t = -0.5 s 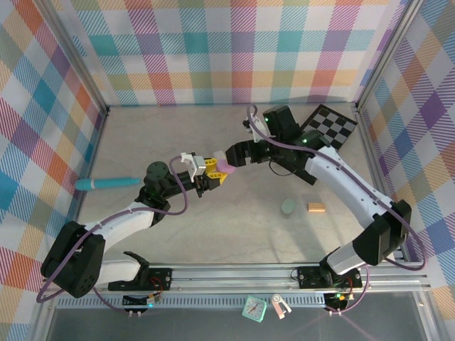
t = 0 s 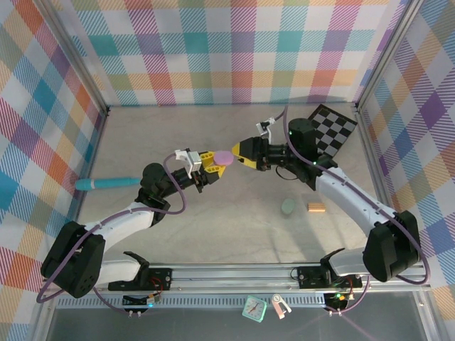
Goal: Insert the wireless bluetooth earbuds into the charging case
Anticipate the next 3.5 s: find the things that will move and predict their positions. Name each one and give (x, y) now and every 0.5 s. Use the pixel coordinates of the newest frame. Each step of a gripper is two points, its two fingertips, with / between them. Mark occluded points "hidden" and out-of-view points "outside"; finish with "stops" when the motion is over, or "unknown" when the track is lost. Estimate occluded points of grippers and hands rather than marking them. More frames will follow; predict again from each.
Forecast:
purple earbud charging case: (223, 158) (229, 160) (234, 162) (239, 167) (244, 177) stops
robot's left gripper: (220, 158)/(224, 165) (220, 153)/(224, 159) (215, 148)/(227, 170) (212, 176)/(226, 197) (207, 177)/(223, 198) (163, 164)/(189, 172) (143, 172)/(168, 172) (145, 170)/(169, 168)
robot's right gripper: (233, 152)/(238, 159) (224, 152)/(224, 157) (226, 155)/(228, 158) (239, 167)/(241, 169) (240, 172)/(249, 178) (268, 157)/(291, 156) (303, 164)/(327, 165) (300, 165)/(323, 165)

